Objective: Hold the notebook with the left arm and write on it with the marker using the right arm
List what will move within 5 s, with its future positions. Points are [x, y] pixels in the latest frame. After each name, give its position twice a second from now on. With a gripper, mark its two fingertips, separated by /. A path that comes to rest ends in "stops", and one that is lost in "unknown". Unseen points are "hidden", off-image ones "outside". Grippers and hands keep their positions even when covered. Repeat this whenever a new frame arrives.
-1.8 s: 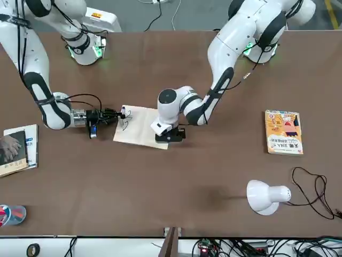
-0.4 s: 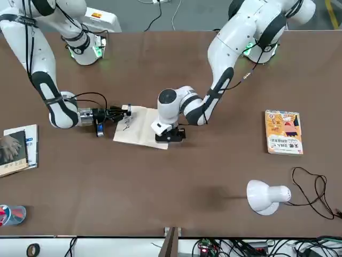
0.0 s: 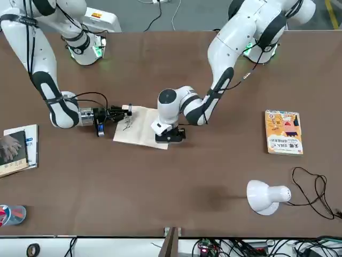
white and blue marker: [130, 115] [131, 115] [132, 114] [132, 114] [126, 114] [106, 119] [86, 124] [69, 130] [61, 137] [59, 139] [60, 141]
left gripper: [132, 114]/[130, 112] [133, 114]/[131, 112] [134, 113]/[132, 111] [134, 113]/[132, 111] [128, 114]/[127, 112] [108, 117]/[107, 116] [89, 121]/[87, 121] [71, 126]/[69, 126] [64, 132]/[61, 133] [62, 134]/[60, 135] [62, 135]/[59, 137]
right gripper: [159, 139]/[162, 140] [159, 139]/[162, 140] [159, 139]/[162, 140] [159, 139]/[162, 140] [159, 139]/[162, 140] [159, 139]/[162, 140] [158, 140]/[162, 141] [158, 140]/[162, 141] [159, 140]/[162, 141] [169, 138]/[172, 139] [181, 135]/[184, 136]

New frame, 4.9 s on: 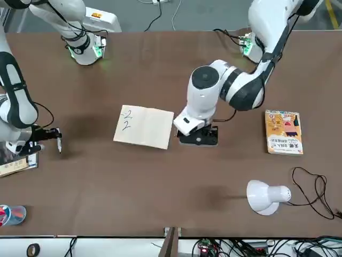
white and blue marker: [59, 140] [64, 142] stops
left gripper: [62, 135]/[59, 137] [64, 134]/[57, 137] [64, 135]/[56, 140] [64, 141]/[53, 144] [56, 137]/[45, 140] [41, 125]/[35, 128] [29, 116]/[26, 118] [27, 114]/[24, 117] [25, 113]/[23, 117] stops
right gripper: [177, 135]/[180, 137] [196, 131]/[200, 132] [218, 125]/[221, 127] [240, 116]/[242, 118] [260, 111]/[262, 113] [280, 109]/[281, 111] [297, 106]/[299, 108] [306, 97]/[307, 98] [313, 89]/[315, 90] [316, 83]/[318, 84] [319, 81]/[321, 82]

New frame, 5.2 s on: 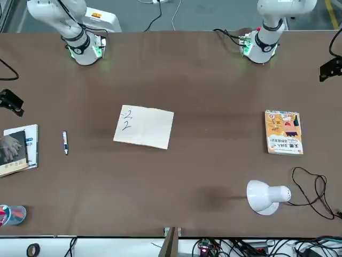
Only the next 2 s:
right gripper: [320, 81]/[322, 82] [320, 80]/[321, 81] [319, 81]/[321, 82] [318, 85]/[320, 86] [318, 88]/[320, 89]

